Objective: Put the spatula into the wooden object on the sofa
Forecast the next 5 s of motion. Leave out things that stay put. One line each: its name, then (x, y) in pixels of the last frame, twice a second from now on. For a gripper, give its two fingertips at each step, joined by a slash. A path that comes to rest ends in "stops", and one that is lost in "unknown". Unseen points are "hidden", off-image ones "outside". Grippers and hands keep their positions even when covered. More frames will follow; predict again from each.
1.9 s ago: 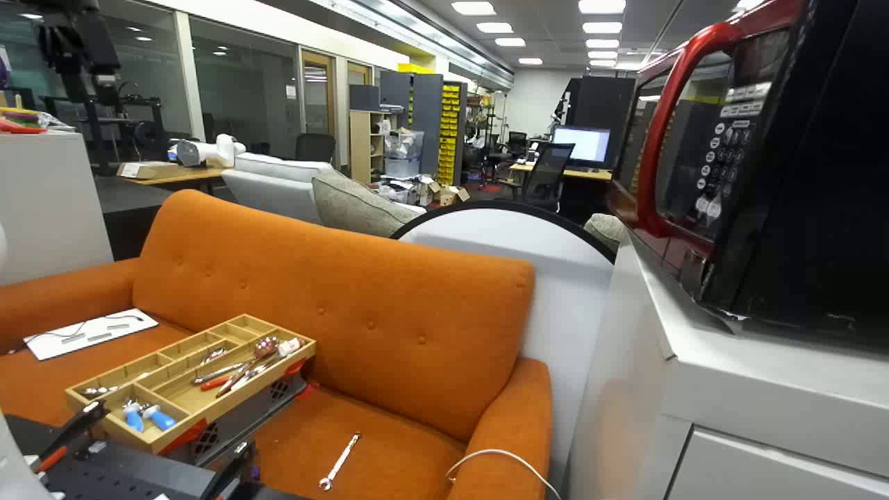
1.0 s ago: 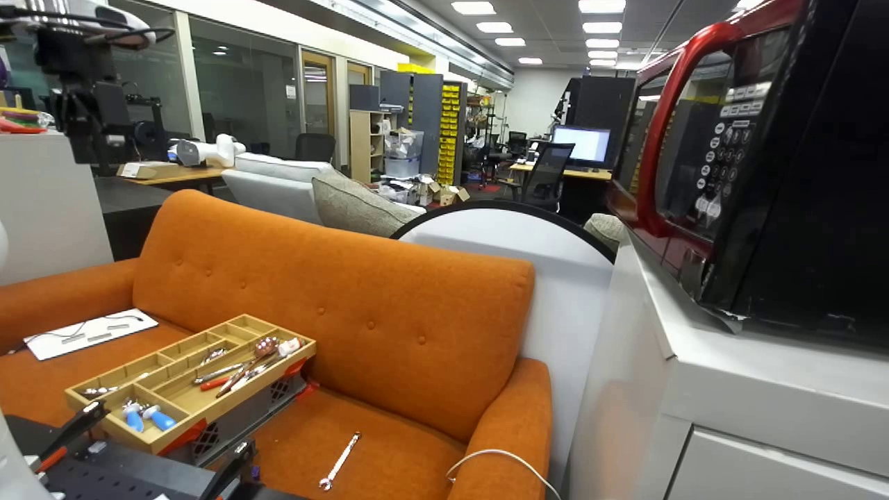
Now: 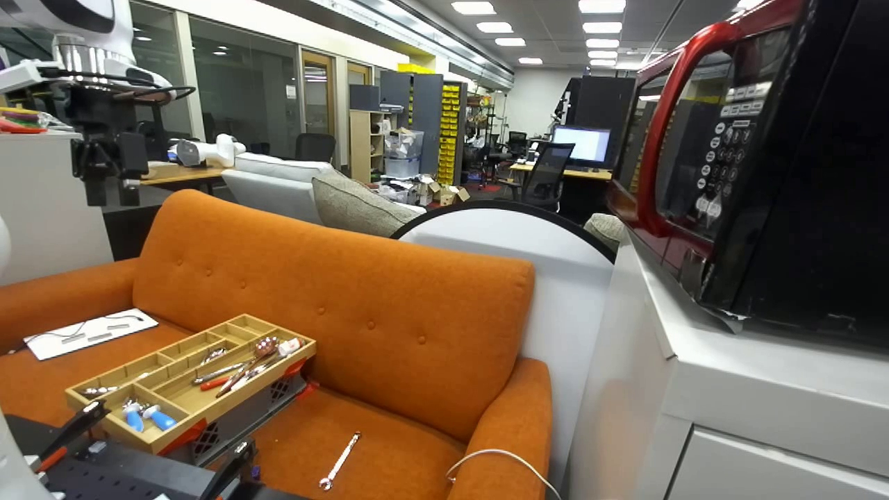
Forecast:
gripper: (130, 206)/(99, 207) (165, 250)/(130, 253) (213, 321)/(172, 337) (224, 325)/(186, 342) (226, 328)/(187, 345) (249, 357)/(205, 367) (256, 375)/(211, 385) (257, 375)/(212, 386) (278, 396)/(235, 408) (284, 439)/(242, 453) (284, 438)/(242, 451)

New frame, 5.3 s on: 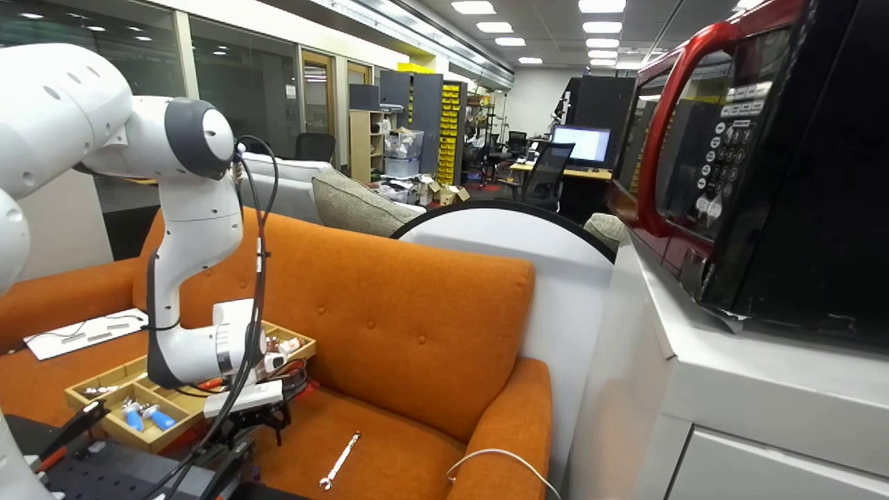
slotted spatula with purple and black handle: (251, 472) (251, 472) (251, 472) (267, 459) (282, 446) (293, 419) (283, 347) (266, 343) (250, 339) (242, 336) (237, 334)
gripper: (278, 444)/(236, 455) (277, 457)/(234, 468) (267, 461)/(236, 468) (260, 467)/(247, 470) (281, 458)/(269, 461) (302, 389)/(291, 393) (276, 310)/(267, 316) (239, 306)/(229, 314) (232, 316)/(224, 325) (226, 330)/(220, 339) (224, 329)/(218, 339)

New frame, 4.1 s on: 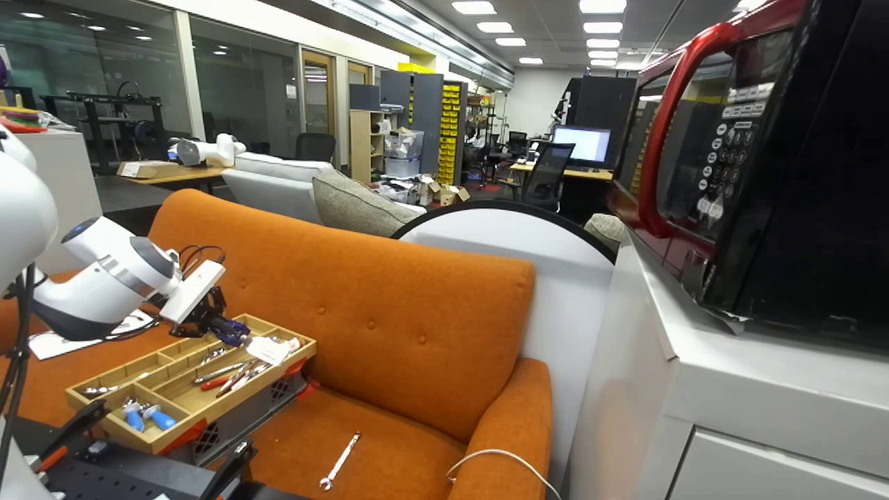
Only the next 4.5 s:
slotted spatula with purple and black handle: (246, 337) (241, 336) (235, 334) (232, 337) (228, 348) (224, 363) (226, 369) stops
gripper: (229, 323)/(222, 333) (226, 330)/(220, 339) (220, 327)/(215, 337) (208, 334)/(206, 342) (202, 344)/(204, 351) (194, 374)/(200, 378) (204, 371)/(214, 377) (206, 343)/(223, 357) (229, 316)/(241, 334) (257, 330)/(258, 353)

